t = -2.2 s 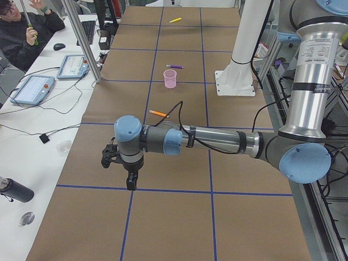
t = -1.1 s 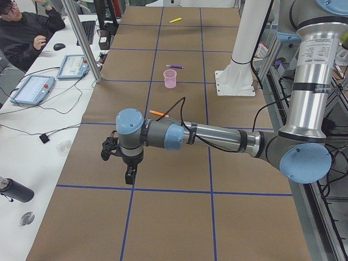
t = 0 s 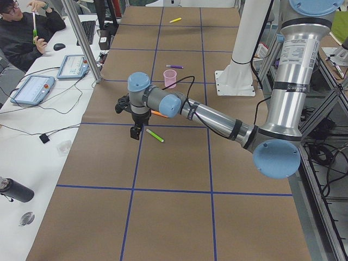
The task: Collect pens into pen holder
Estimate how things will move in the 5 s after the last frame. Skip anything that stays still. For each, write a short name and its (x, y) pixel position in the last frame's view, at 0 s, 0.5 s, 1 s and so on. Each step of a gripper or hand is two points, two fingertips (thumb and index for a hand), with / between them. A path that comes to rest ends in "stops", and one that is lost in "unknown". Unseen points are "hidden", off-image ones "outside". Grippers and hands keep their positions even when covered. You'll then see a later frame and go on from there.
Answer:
green pen: (155, 135) (155, 135) (155, 135) (155, 135) (155, 135) (155, 135) (155, 135) (155, 134) (155, 132) (151, 123) (140, 101)
rod with green handle: (34, 23) (42, 25) (44, 24) (42, 21) (40, 17) (41, 16) (43, 15) (43, 16) (41, 16) (38, 17) (36, 17)
hand on the left: (37, 37)/(44, 40) (44, 40)/(48, 42) (47, 39)/(50, 42) (47, 37)/(51, 40) (48, 35)/(51, 39) (48, 35)/(52, 39) (48, 35)/(52, 38) (49, 35)/(53, 39) stops
hand on the right: (32, 9)/(28, 5) (32, 9)/(26, 6) (33, 9)/(27, 5) (34, 8)/(30, 3) (36, 8)/(33, 3) (44, 26)/(42, 22) (47, 32)/(46, 33) (47, 32)/(46, 35) (46, 31)/(45, 35) stops
robot's left gripper: (138, 138)/(147, 125) (150, 127)/(156, 115) (148, 132)/(155, 121) (148, 133)/(155, 122) (149, 136)/(155, 125) (151, 137)/(157, 126) (151, 137)/(157, 128) (153, 137)/(156, 131) (154, 134)/(155, 132) (146, 125)/(147, 123) (136, 103)/(137, 101)

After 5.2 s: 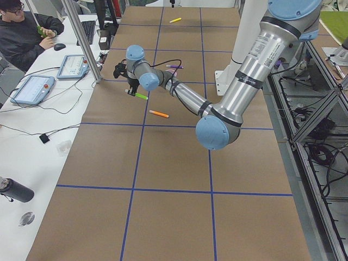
green pen: (137, 95) (135, 87) (133, 79) (133, 79) (133, 79) (133, 80) (133, 80) (133, 79) (133, 79) (133, 77) (142, 64)
yellow pen: (175, 20) (175, 20) (175, 20) (175, 20) (175, 20) (175, 20) (175, 20) (175, 20) (174, 20) (173, 20) (170, 16)
robot's left gripper: (134, 96)/(135, 94) (130, 82)/(131, 80) (129, 80)/(131, 78) (130, 80)/(131, 78) (130, 80)/(131, 78) (130, 80)/(131, 78) (130, 80)/(131, 78) (130, 80)/(131, 78) (130, 80)/(131, 78) (129, 75)/(130, 73) (137, 60)/(138, 58)
robot's right gripper: (173, 7)/(171, 3) (175, 15)/(172, 11) (176, 19)/(171, 15) (174, 20)/(169, 17) (174, 21)/(170, 19) (174, 22)/(171, 20) (174, 22)/(172, 20) (173, 22)/(172, 21) (173, 21)/(172, 21) (170, 20)/(169, 19) (165, 14)/(165, 14)

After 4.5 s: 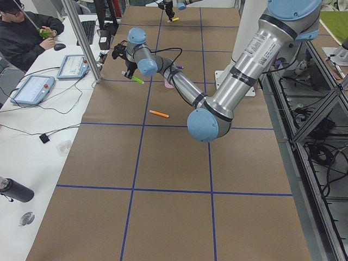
green pen: (133, 78) (142, 65) (150, 54) (159, 61) (164, 67) (165, 70) (168, 73) (170, 77) (170, 78) hidden hidden
yellow pen: (173, 20) (170, 16) (166, 12) (165, 11) (165, 11) (164, 11) (162, 10) (160, 9) (154, 9) (153, 16) (153, 27)
hand on the left: (50, 38)/(54, 41) (50, 37)/(55, 41) (50, 37)/(55, 40) (48, 33)/(54, 33) (46, 31)/(52, 29) (46, 32)/(51, 30) (46, 32)/(52, 32) (46, 33)/(53, 34) (48, 36)/(53, 35) stops
robot's left gripper: (129, 76)/(130, 74) (136, 61)/(137, 59) (148, 54)/(149, 52) (159, 61)/(159, 59) (161, 67)/(162, 65) (162, 69)/(162, 67) (163, 70)/(164, 68) (165, 72)/(168, 61) (159, 76)/(162, 65) (151, 89)/(154, 80) (146, 102)/(152, 94)
robot's right gripper: (170, 20)/(169, 20) (166, 15)/(165, 14) (164, 13)/(163, 12) (162, 11)/(162, 10) (162, 10)/(161, 10) (161, 11)/(161, 11) (160, 11)/(160, 10) (158, 9)/(157, 8) (152, 7)/(151, 6) (147, 14)/(147, 13) (150, 27)/(149, 27)

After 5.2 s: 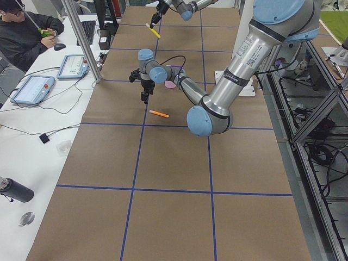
orange pen: (159, 114) (159, 114) (159, 114) (159, 114) (159, 114) (159, 112) (160, 105) (158, 101) (154, 99) (153, 97) (153, 96)
yellow pen: (153, 30) (154, 33) (155, 36) (156, 36) (156, 36) (156, 37) (156, 38) (157, 45) (159, 54) hidden hidden
robot's left gripper: (146, 106)/(152, 97) (146, 113)/(152, 105) (148, 115)/(154, 107) (151, 115)/(156, 107) (152, 116)/(156, 110) (155, 114)/(156, 113) (157, 108)/(158, 106) (152, 100)/(153, 98) (150, 99)/(151, 97) stops
robot's right gripper: (151, 30)/(150, 29) (153, 33)/(152, 33) (153, 33)/(152, 33) (153, 33)/(152, 33) (153, 34)/(152, 34) (153, 34)/(152, 34) (153, 34)/(152, 34) (154, 40)/(153, 40) (158, 53)/(157, 52) (163, 64)/(163, 64) (166, 67)/(164, 65)

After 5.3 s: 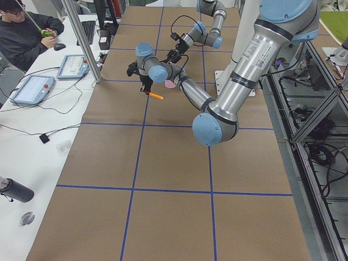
orange pen: (152, 95) (155, 84) (158, 74) (160, 64) (162, 67) (164, 71) (166, 75) (168, 77) (170, 79) stops
robot's left gripper: (148, 93)/(149, 91) (143, 77)/(144, 75) (146, 61)/(146, 59) (156, 63)/(157, 60) (159, 66)/(160, 64) (158, 70)/(159, 68) (161, 73)/(162, 71) (163, 71)/(165, 63) (156, 69)/(160, 57) (146, 73)/(148, 60) (145, 74)/(146, 61)
robot's right gripper: (167, 65)/(165, 62) (168, 57)/(166, 51) (171, 52)/(171, 46) (173, 54)/(174, 48) (174, 56)/(175, 49) (174, 56)/(175, 50) (174, 56)/(175, 50) (174, 56)/(175, 50) (174, 57)/(175, 51) (175, 62)/(176, 56) (173, 68)/(175, 61)

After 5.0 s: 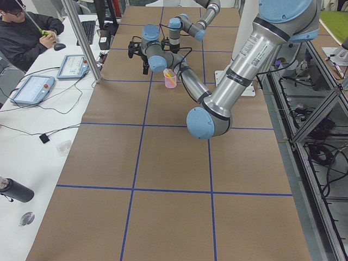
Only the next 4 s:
robot's left gripper: (145, 74)/(146, 61) (144, 75)/(146, 62) (144, 75)/(146, 62) (144, 75)/(146, 62) (144, 76)/(146, 63) (144, 76)/(146, 63) (144, 76)/(146, 63) (144, 76)/(146, 63) (140, 82)/(143, 70)
robot's right gripper: (173, 68)/(175, 61) (172, 68)/(173, 62) (172, 68)/(173, 63) (171, 69)/(172, 64) (171, 69)/(172, 65) (171, 69)/(172, 65) (171, 68)/(172, 65) (169, 64)/(169, 63) (159, 52)/(159, 51)

